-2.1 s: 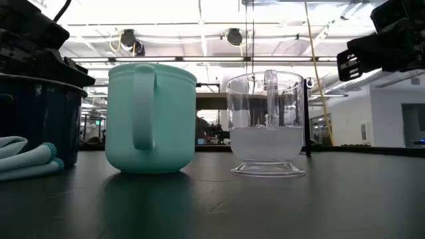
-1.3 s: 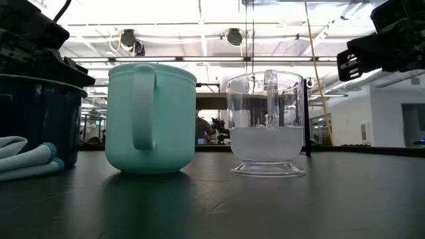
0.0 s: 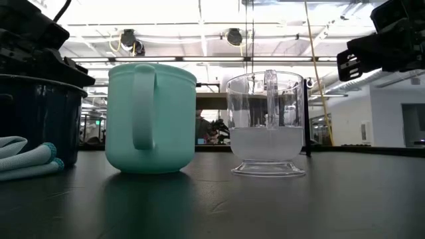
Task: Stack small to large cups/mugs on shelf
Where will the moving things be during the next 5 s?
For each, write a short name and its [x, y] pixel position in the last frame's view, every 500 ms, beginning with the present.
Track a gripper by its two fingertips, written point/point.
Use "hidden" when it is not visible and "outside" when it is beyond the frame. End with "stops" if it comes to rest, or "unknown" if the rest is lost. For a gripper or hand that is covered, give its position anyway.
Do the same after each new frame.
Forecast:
left gripper: [95, 81]/[93, 82] [95, 81]/[93, 82] [95, 81]/[93, 82] [95, 81]/[93, 82] [95, 81]/[93, 82] [95, 81]/[93, 82] [95, 81]/[93, 82] [95, 81]/[93, 82] [97, 74]/[95, 76] [94, 58]/[93, 60] [73, 44]/[74, 46]

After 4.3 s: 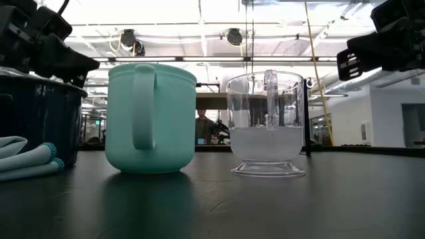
left gripper: [99, 64]/[98, 66] [88, 49]/[87, 52] [51, 36]/[54, 37] [61, 28]/[64, 28] [72, 21]/[76, 22] [65, 59]/[70, 58] [59, 76]/[63, 75] [54, 78]/[58, 77] [55, 78]/[68, 82] [61, 73]/[82, 83] [54, 96]/[79, 104]

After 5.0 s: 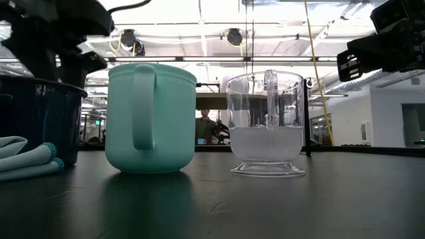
dark blue enamel mug: [31, 123] [31, 123] [31, 123] [33, 124] [35, 124] [30, 123] [39, 121] [84, 112] [88, 115] [90, 121] [67, 126]
left gripper: [54, 96]/[79, 104] [54, 98]/[77, 104] [53, 102]/[74, 107] [57, 102]/[71, 106] [62, 103]/[68, 104] [66, 104]/[71, 106] [72, 92]/[77, 93] [85, 73]/[90, 72] [93, 77]/[97, 77] [102, 87]/[106, 86] [104, 102]/[108, 101]

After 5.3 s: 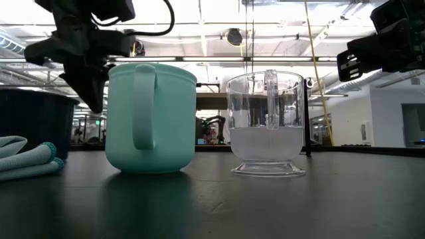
left gripper: [97, 112]/[101, 112] [98, 114]/[104, 114] [81, 111]/[91, 113] [58, 107]/[73, 111] [41, 105]/[59, 110] [47, 106]/[66, 110] [52, 105]/[72, 110] [52, 108]/[73, 112] [45, 118]/[69, 120] [50, 121]/[62, 121] [55, 121]/[61, 121]

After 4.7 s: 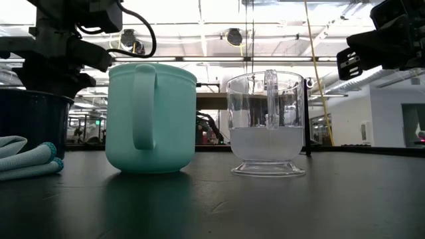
dark blue enamel mug: [27, 126] [31, 126] [33, 125] [54, 105] [71, 82] [81, 55] [91, 27] [113, 24] [134, 20] [150, 26] [161, 38]
left gripper: [52, 121]/[58, 121] [57, 121]/[62, 121] [60, 121]/[65, 121] [74, 98]/[80, 98] [84, 72]/[90, 72] [88, 42]/[93, 41] [91, 11]/[96, 9] [110, 9]/[115, 7] [130, 6]/[134, 4] [143, 14]/[147, 12] [153, 30]/[156, 28]

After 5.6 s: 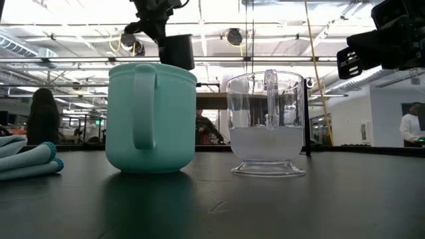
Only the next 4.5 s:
dark blue enamel mug: [175, 53] [172, 62] [172, 67] [173, 67] [174, 73] [173, 74] stops
left gripper: [164, 48]/[167, 47] [161, 57]/[164, 56] [161, 62]/[165, 61] [162, 63]/[165, 62] [162, 69]/[166, 69] [160, 70]/[164, 70] [158, 71]/[162, 71] stops

